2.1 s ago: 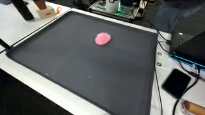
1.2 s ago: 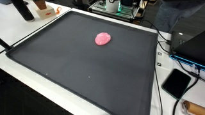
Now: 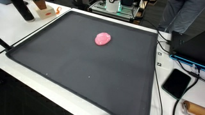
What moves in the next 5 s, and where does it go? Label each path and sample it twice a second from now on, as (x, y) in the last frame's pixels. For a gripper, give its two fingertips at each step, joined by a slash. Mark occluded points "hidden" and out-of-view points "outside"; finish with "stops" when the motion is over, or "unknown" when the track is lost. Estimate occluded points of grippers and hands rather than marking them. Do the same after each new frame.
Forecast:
thin wooden stick: hidden hidden hidden hidden hidden hidden hidden hidden (97, 13) (95, 17) (95, 22)
gripper: outside outside outside outside outside outside outside (103, 3)/(105, 3) (95, 9)/(96, 9) (93, 13)/(94, 13) (93, 19)/(94, 18)

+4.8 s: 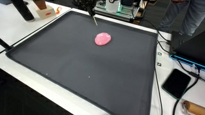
thin wooden stick: (95, 20) (95, 24) (93, 26) (91, 28) (90, 31) (91, 33) (92, 34) (98, 36) (108, 38) (113, 39) (115, 39)
gripper: (93, 17)/(94, 16) (93, 21)/(94, 20) (92, 23)/(93, 23) (89, 25)/(90, 24) (87, 27)/(89, 27) (89, 29)/(91, 29) (89, 29)/(91, 29) (95, 31)/(97, 31) (106, 34)/(108, 34) (113, 37)/(115, 36) (116, 37)/(118, 36)

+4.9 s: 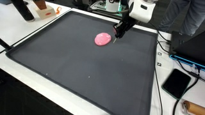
thin wooden stick: (115, 39) (115, 38) (114, 36) (113, 33) (114, 32) (114, 30) (110, 27) (105, 22) (102, 16) (102, 17) (106, 22)
gripper: (116, 37)/(118, 36) (116, 36)/(118, 36) (116, 34)/(117, 34) (115, 31)/(116, 30) (116, 30)/(117, 29) (115, 28)/(117, 28) (111, 26)/(113, 25) (104, 17)/(106, 17) (101, 10)/(104, 10) (101, 11)/(104, 11) (105, 18)/(107, 17)

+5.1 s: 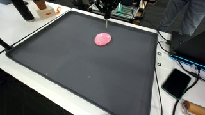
thin wooden stick: (107, 23) (106, 28) (105, 31) (104, 34) (104, 35) (103, 35) (103, 33) (103, 29) (103, 25) (103, 21) (101, 22)
gripper: (105, 19)/(107, 18) (104, 24)/(106, 24) (103, 29)/(105, 28) (103, 32)/(105, 31) (103, 33)/(104, 32) (102, 33)/(104, 32) (102, 31)/(104, 31) (102, 24)/(104, 24) (103, 16)/(105, 15) (102, 16)/(104, 16) (94, 18)/(96, 17)

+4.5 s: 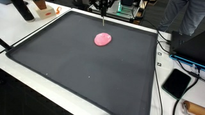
thin wooden stick: (103, 20) (100, 23) (97, 25) (97, 29) (96, 32) (96, 35) (99, 39) (101, 40) (103, 41) (104, 41) (106, 41)
gripper: (102, 16)/(104, 16) (93, 18)/(95, 17) (93, 22)/(94, 20) (93, 27)/(94, 26) (92, 30)/(93, 29) (92, 33)/(93, 32) (95, 36)/(96, 35) (97, 38)/(99, 37) (100, 39)/(102, 38) (100, 39)/(102, 38) (105, 39)/(107, 38)

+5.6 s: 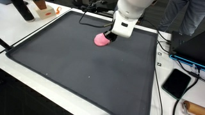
thin wooden stick: (109, 41) (111, 41) (112, 39) (113, 37) (113, 35) (111, 33) (109, 31) (108, 27) (107, 21) (107, 22) (107, 28)
gripper: (109, 40)/(111, 39) (112, 39)/(114, 39) (113, 37)/(115, 37) (114, 34)/(116, 34) (114, 33)/(116, 33) (112, 33)/(114, 33) (109, 30)/(110, 30) (106, 24)/(108, 23) (106, 15)/(108, 15) (106, 15)/(108, 15) (106, 24)/(108, 23)

